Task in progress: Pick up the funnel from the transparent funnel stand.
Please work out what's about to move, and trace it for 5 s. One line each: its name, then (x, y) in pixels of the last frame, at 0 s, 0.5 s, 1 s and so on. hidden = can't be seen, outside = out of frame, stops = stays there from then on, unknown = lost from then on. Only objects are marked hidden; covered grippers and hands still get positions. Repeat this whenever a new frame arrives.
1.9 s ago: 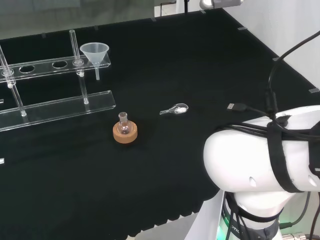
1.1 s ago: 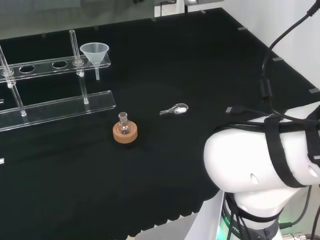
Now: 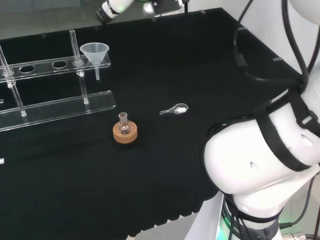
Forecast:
robot's hand: outside (97, 3) (92, 14) (95, 22) (93, 22) (86, 36) (86, 45) (86, 45) (85, 40) (84, 48) (86, 53)

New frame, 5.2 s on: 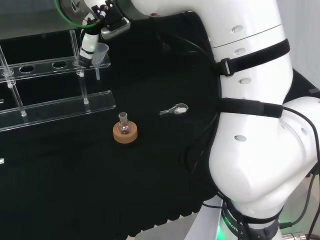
translucent plastic funnel: (95, 56) (95, 56) (95, 56) (95, 56) (95, 56) (95, 56) (95, 56) (95, 53) (95, 43) (98, 30) (102, 20)
robot's hand: (85, 52) (87, 52) (85, 51) (89, 53) (93, 54) (97, 56) (98, 56) (98, 52) (98, 44) (100, 31) (106, 21)

